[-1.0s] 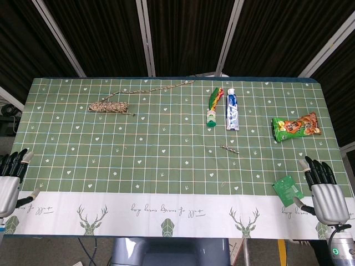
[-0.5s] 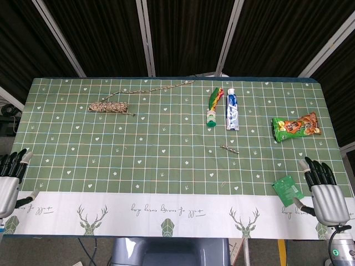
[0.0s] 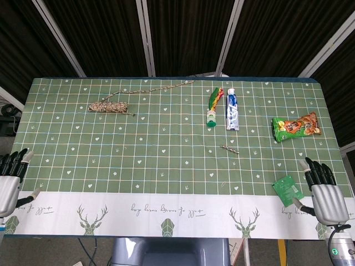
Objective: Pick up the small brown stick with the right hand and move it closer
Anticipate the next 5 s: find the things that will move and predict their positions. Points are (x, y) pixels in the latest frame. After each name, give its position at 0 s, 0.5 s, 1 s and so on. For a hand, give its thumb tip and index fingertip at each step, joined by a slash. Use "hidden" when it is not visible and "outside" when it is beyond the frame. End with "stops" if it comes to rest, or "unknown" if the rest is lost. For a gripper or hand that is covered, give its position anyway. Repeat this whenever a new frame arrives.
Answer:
small brown stick: (230, 150) (230, 150) (230, 150) (230, 150) hidden (230, 150) (230, 150) (230, 150) (229, 150) (227, 148) (223, 144)
right robot hand: (293, 198)/(301, 161) (276, 178)/(283, 142) (239, 161)/(246, 141) (221, 155)/(226, 140) (216, 152)/(221, 139) (215, 149)/(218, 141) (216, 148)/(218, 142) (218, 148)/(220, 144) (219, 148)/(221, 145) (217, 146)/(218, 143) (213, 142)/(215, 139)

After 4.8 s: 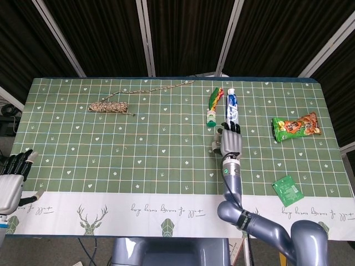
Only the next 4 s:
small brown stick: (224, 145) (222, 143) (222, 144) (227, 142) (229, 146) (225, 156) (225, 169) (226, 180) (226, 186)
right robot hand: (214, 142)/(215, 140) (212, 141)/(214, 138) (213, 141)/(215, 139) (217, 140)/(219, 136) (220, 142)/(221, 140) (217, 152)/(218, 149) (217, 164)/(218, 161) (219, 174)/(220, 171) (219, 180)/(220, 177)

